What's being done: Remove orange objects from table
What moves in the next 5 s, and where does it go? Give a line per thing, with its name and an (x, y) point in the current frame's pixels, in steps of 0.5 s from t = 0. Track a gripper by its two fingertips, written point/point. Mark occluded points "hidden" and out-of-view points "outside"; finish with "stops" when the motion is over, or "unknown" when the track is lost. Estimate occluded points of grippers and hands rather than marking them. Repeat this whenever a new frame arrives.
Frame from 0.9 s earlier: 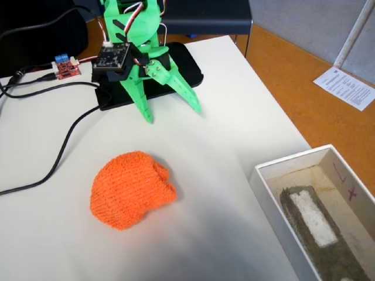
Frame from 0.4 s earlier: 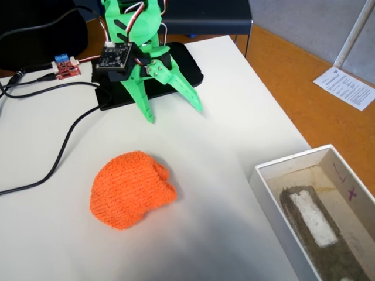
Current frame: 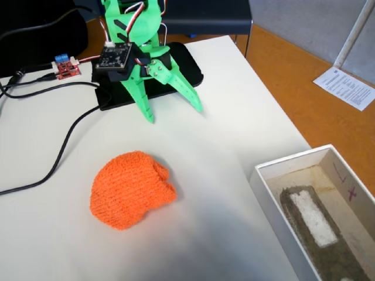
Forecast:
orange knitted glove: (130, 189) (130, 189) (130, 189) (130, 189) (130, 189) (129, 193) (107, 198) hidden hidden hidden hidden
green gripper: (153, 122)/(202, 112) (153, 122)/(202, 112) (145, 126)/(196, 110) (128, 131)/(192, 112) (110, 154)/(182, 138) (102, 179)/(171, 167) (88, 187)/(121, 181) outside outside outside outside

